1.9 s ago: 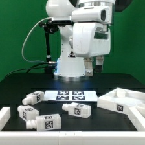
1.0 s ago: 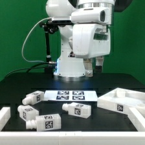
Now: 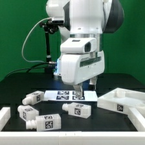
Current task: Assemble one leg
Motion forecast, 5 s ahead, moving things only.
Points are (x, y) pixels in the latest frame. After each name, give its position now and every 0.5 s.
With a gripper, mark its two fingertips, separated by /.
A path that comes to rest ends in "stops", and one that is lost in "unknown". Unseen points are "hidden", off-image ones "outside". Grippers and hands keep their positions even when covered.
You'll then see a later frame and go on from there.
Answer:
white table leg with tags: (77, 110) (77, 110) (77, 110) (72, 104) (63, 98) (63, 102) stops
gripper: (81, 97)/(91, 91) (77, 105)/(87, 100) (76, 111)/(82, 107) (70, 101)/(75, 99) (60, 98)/(67, 96) (58, 101)/(68, 97) (81, 93)/(99, 90) (84, 94)/(102, 91) (94, 94)/(113, 94) (97, 95)/(116, 96) (101, 99)/(116, 101)

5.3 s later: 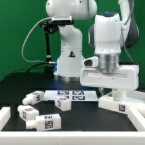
white square tabletop: (128, 102) (111, 93) (106, 91) (101, 94) (99, 101) (104, 112) (107, 119) (107, 121) stops
gripper: (106, 99)/(112, 100) (87, 95)/(89, 95) (81, 92)/(83, 92) (67, 96)/(69, 96) (66, 100)/(68, 100) (70, 117)/(72, 117) (75, 125)/(77, 125) (71, 126)/(80, 125) (66, 100)/(90, 98) (67, 99)/(90, 98) (66, 98)/(88, 96)

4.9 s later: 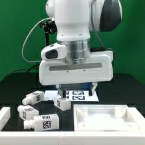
white table leg with tags: (62, 103) (62, 103) (62, 103) (62, 103) (62, 103) (62, 103) (62, 103) (68, 97) (85, 80) (96, 83) (110, 87)
gripper: (66, 97)/(88, 96) (63, 98)/(83, 94) (63, 99)/(82, 94) (62, 94)/(80, 90) (57, 98)/(75, 93) (58, 100)/(76, 95) (53, 103)/(69, 99) (58, 102)/(66, 100) (81, 76)/(90, 75) (86, 78)/(96, 77) (103, 81)/(114, 79)

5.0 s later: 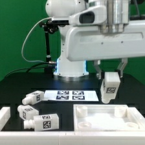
white table leg with tags: (110, 87) (110, 90) (113, 89) (113, 89) (139, 96) (136, 98) (135, 104) (136, 107) (134, 105) (133, 103) (135, 102)
gripper: (103, 81)/(114, 79) (102, 81)/(114, 81) (102, 81)/(114, 81) (105, 79)/(118, 79) (131, 85)/(143, 84) (129, 87)/(141, 87) (125, 96)/(136, 95) (132, 97)/(143, 97) (133, 92)/(144, 91) (124, 94)/(135, 93) (121, 94)/(132, 94)

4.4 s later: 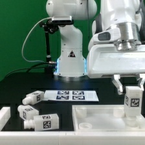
white table leg with tags: (133, 104) (134, 102) (136, 100) (136, 105) (134, 109) (134, 110) (136, 111) (137, 111) (137, 111) (135, 111) (135, 111)
gripper: (125, 94)/(136, 93) (123, 96)/(134, 96) (128, 90)/(139, 90) (130, 94)/(141, 94) (126, 100)/(137, 99) (127, 101)/(138, 100) (122, 101)/(144, 100) (131, 99)/outside (122, 107)/outside (127, 108)/outside (130, 107)/(142, 109)

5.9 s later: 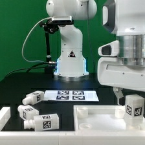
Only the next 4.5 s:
gripper: (127, 107)/outside (123, 105)/outside (125, 106)/outside (130, 105)/(143, 107) (129, 105)/(138, 108) (131, 105)/(137, 108) (126, 104)/outside (124, 104)/outside (131, 105)/outside (127, 104)/(137, 107)

